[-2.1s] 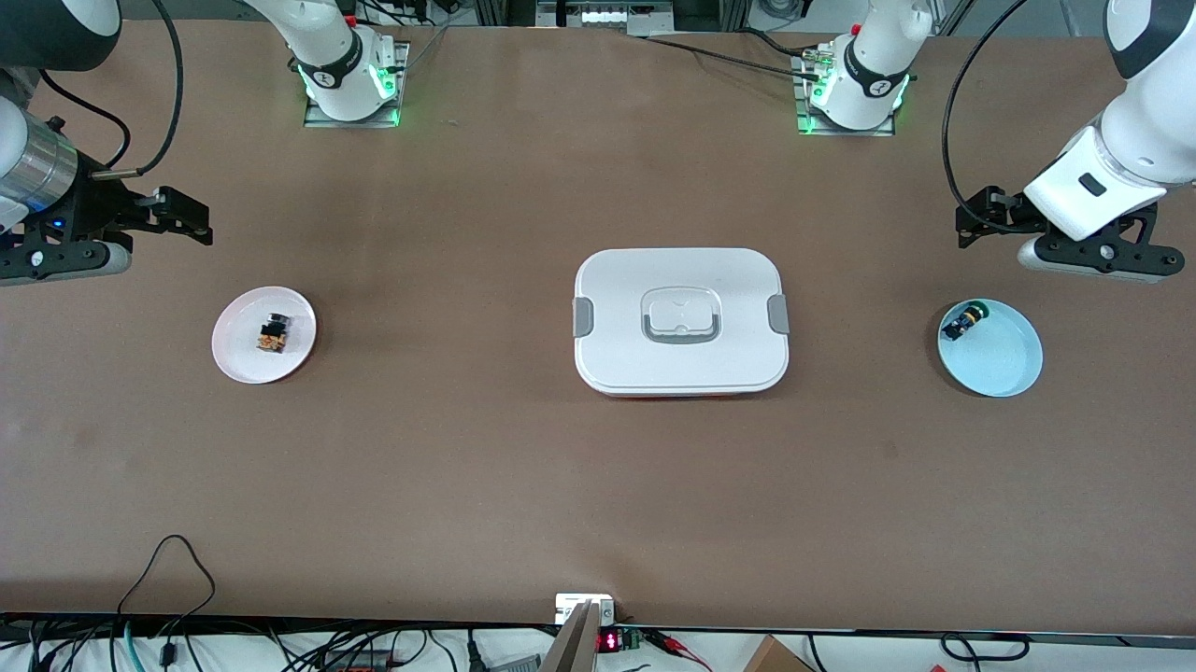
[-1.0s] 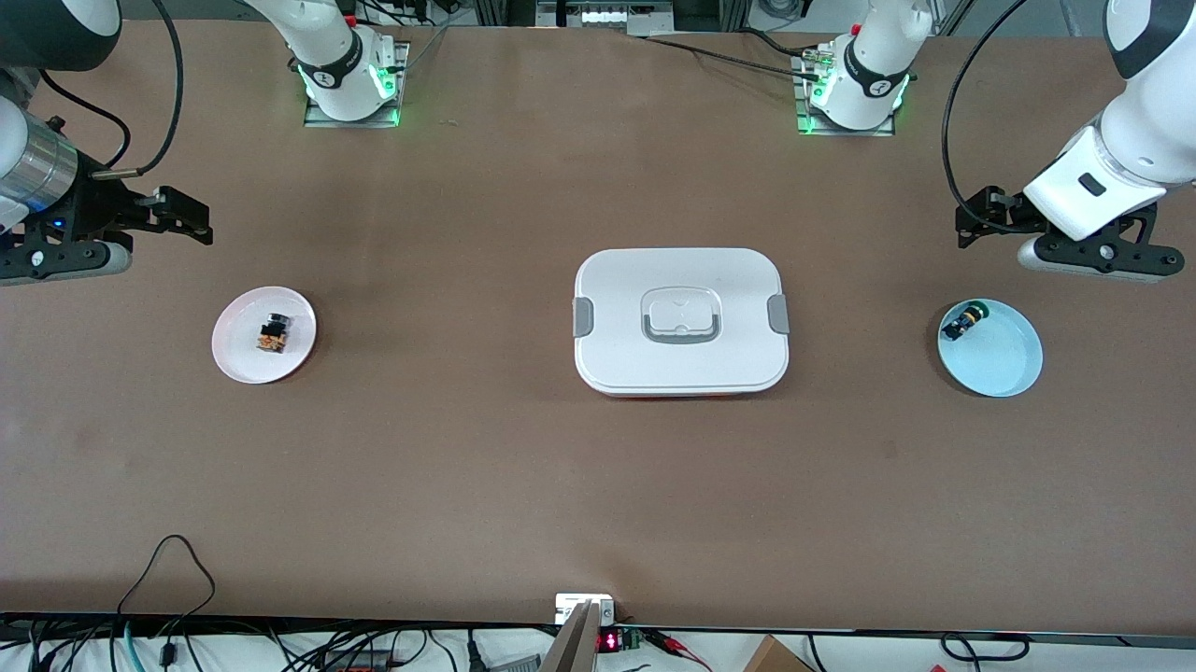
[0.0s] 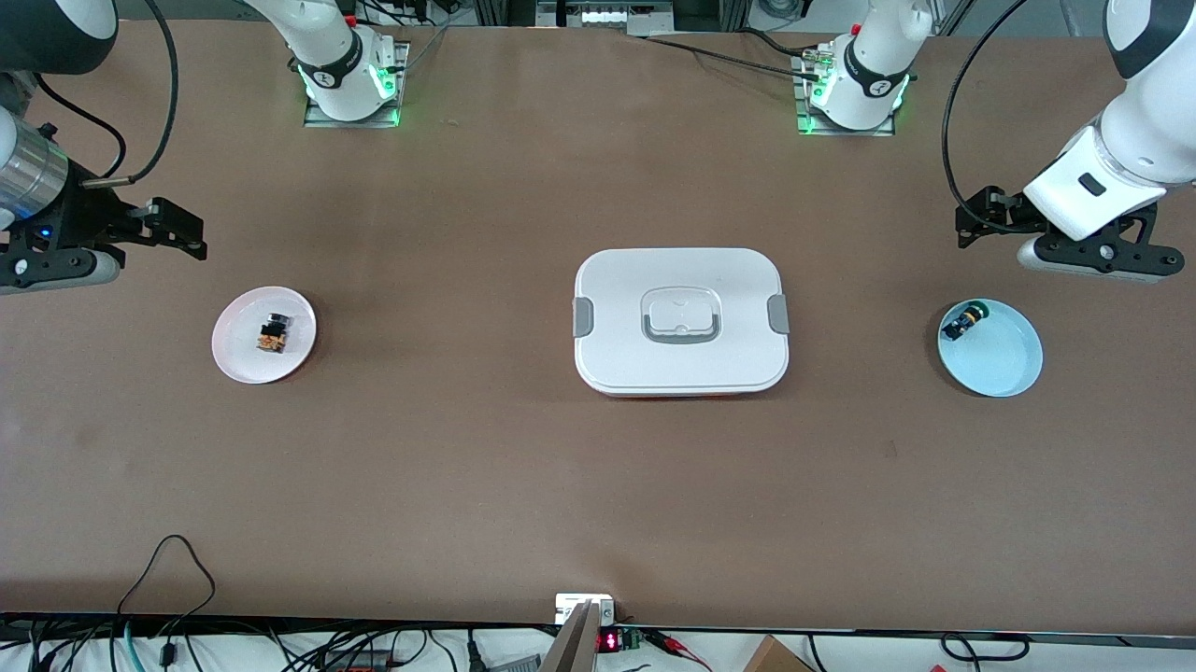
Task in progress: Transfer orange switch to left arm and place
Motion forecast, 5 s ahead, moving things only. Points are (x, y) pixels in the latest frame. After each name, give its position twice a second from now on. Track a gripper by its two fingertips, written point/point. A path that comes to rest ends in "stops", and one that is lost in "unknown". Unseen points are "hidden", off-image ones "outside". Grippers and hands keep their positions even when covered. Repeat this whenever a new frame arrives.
robot's right gripper: (127, 262)/(202, 255) (170, 288)/(239, 279) (193, 300)/(256, 283) (204, 299)/(261, 269) (180, 309)/(232, 273) (184, 315)/(230, 276) (208, 321)/(244, 279) (223, 326)/(251, 282) (234, 335)/(257, 291) (247, 344)/(268, 300) (258, 355)/(278, 312)

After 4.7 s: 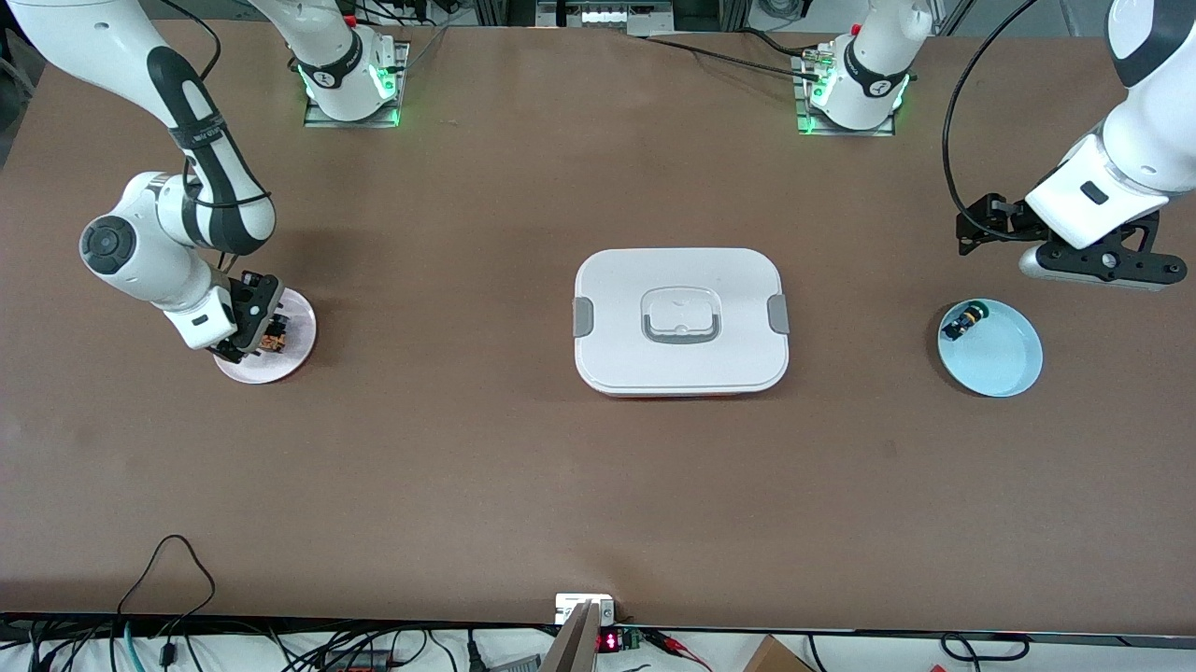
orange and black switch: (273, 334) (273, 334) (273, 334) (273, 334) (273, 334) (273, 334) (275, 334) (305, 330) (410, 309) (515, 289) (602, 268)
robot's left gripper: (963, 248)/(1038, 258) (963, 248)/(1038, 258) (963, 248)/(1038, 258) (963, 248)/(1038, 258) (963, 248)/(1038, 258) (963, 248)/(1038, 258) (963, 248)/(1038, 258) (964, 248)/(1038, 258) (965, 249)/(1040, 258) (940, 239)/(1008, 250) (896, 211)/(951, 226)
robot's right gripper: (253, 351)/(274, 308) (258, 357)/(277, 314) (257, 360)/(277, 317) (261, 358)/(280, 315) (265, 354)/(280, 321) (265, 354)/(279, 322) (267, 357)/(280, 323) (298, 356)/(305, 319) (397, 337)/(399, 297) (516, 313)/(516, 271) (613, 293)/(615, 244)

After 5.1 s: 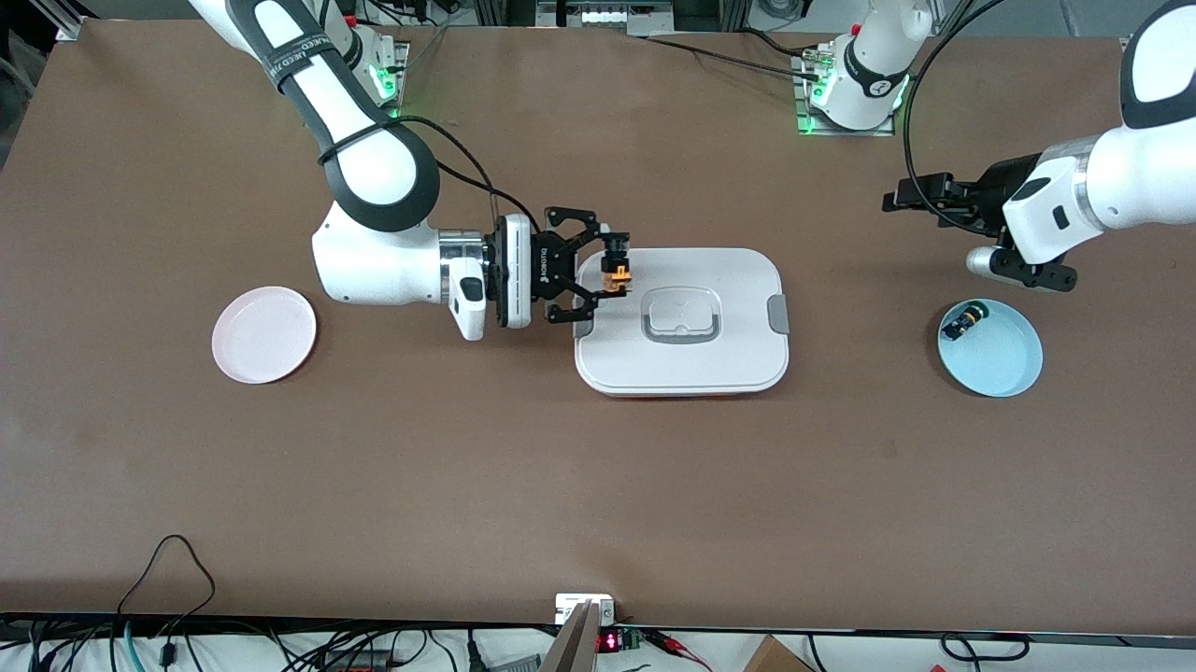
orange and black switch: (615, 263) (687, 243) (707, 241) (710, 242) (711, 242) (712, 244) (710, 246) (710, 246) (709, 246) (705, 246) (717, 248)
robot's left gripper: (885, 203)/(935, 218) (845, 182)/(868, 208) (810, 208)/(811, 226) (755, 230)/(750, 235) (738, 240)/(722, 237) (729, 241)/(712, 238) (717, 249)/(707, 248) (715, 251)/(706, 250) (715, 251)/(706, 250) (711, 249)/(702, 248) (714, 247)/(712, 249)
robot's right gripper: (627, 289)/(629, 238) (696, 270)/(700, 216) (717, 268)/(724, 212) (718, 270)/(725, 214) (720, 270)/(727, 213) (719, 272)/(726, 216) (719, 274)/(726, 218) (718, 275)/(726, 219) (718, 275)/(726, 219) (712, 284)/(721, 209) (688, 302)/(697, 226)

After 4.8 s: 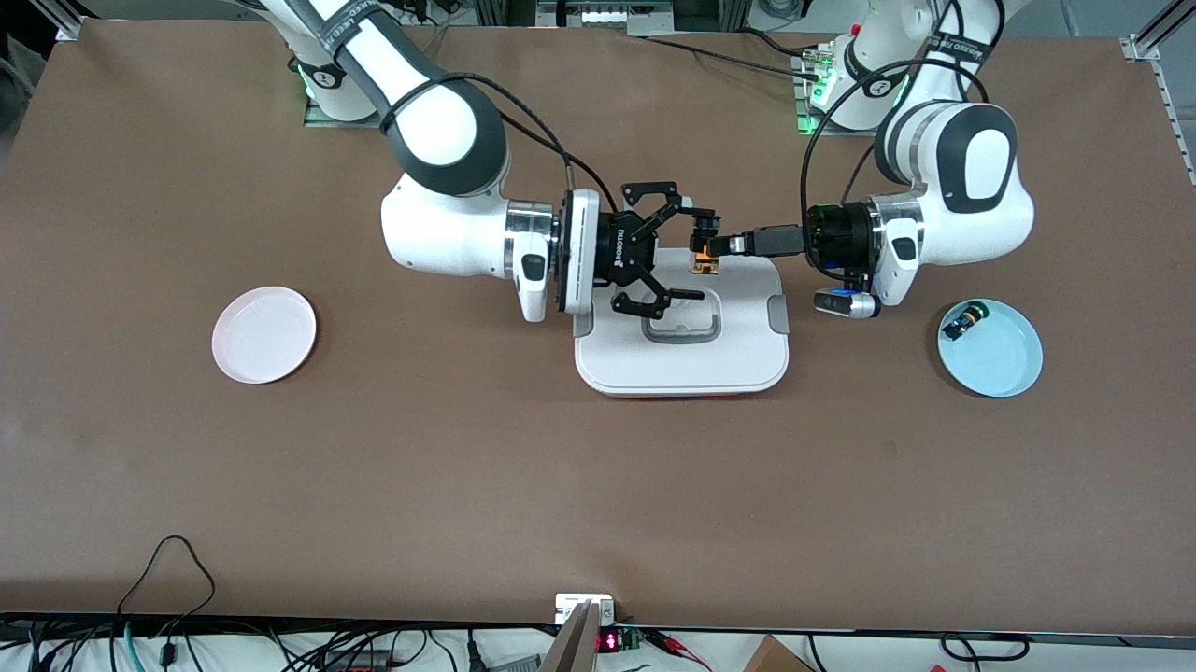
orange and black switch: (705, 246) (739, 252) hidden hidden hidden hidden (985, 364) stops
robot's left gripper: (709, 247)/(703, 247) (738, 253)/(742, 259) (783, 266)/(798, 276) (848, 281)/(868, 295) (923, 304)/(939, 323) (984, 332)/(993, 354) (995, 344)/(1002, 365) (987, 352)/(993, 372) (994, 346)/(1007, 387) (1014, 319)/(1033, 371) (1028, 274)/(1067, 322)
robot's right gripper: (704, 292)/(713, 217) (638, 320)/(638, 240) (478, 325)/(457, 243) (336, 291)/(302, 215) (258, 243)/(242, 157) (163, 238)/(205, 163) (103, 290)/(169, 231) (121, 271)/(192, 239) (128, 254)/(201, 242) (156, 267)/(229, 256) (145, 272)/(219, 261)

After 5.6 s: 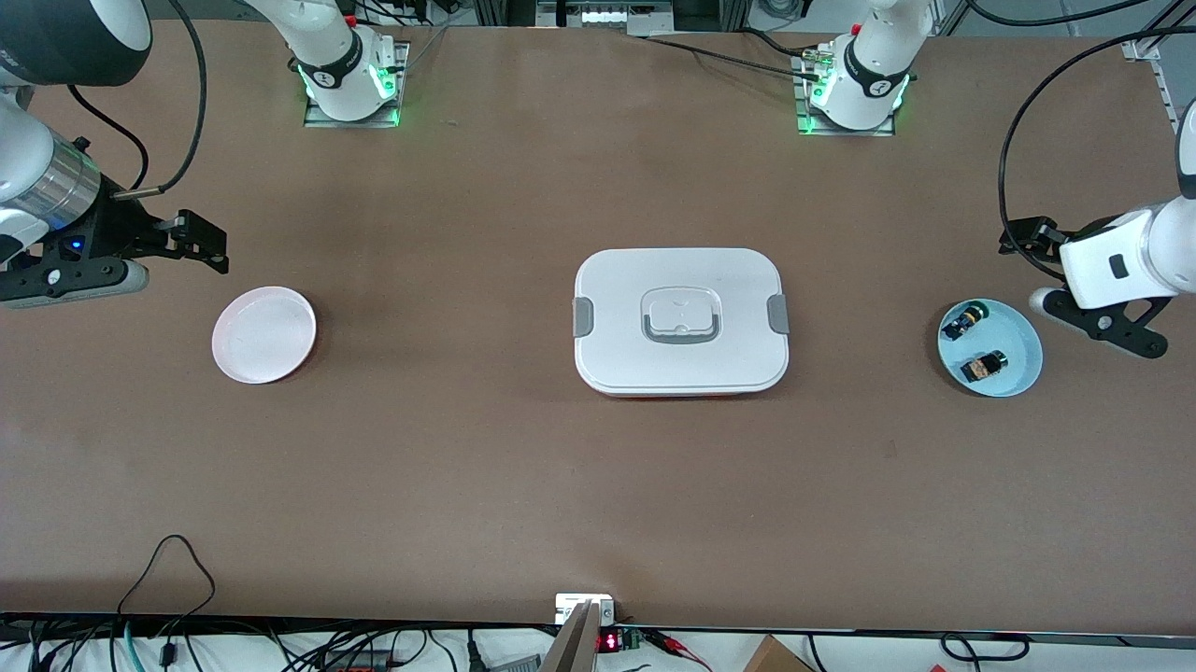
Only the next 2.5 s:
robot's left gripper: (1005, 247)/(1069, 277) (1017, 277)/(1089, 289) (1001, 258)/(1074, 262) (992, 253)/(1064, 258) stops

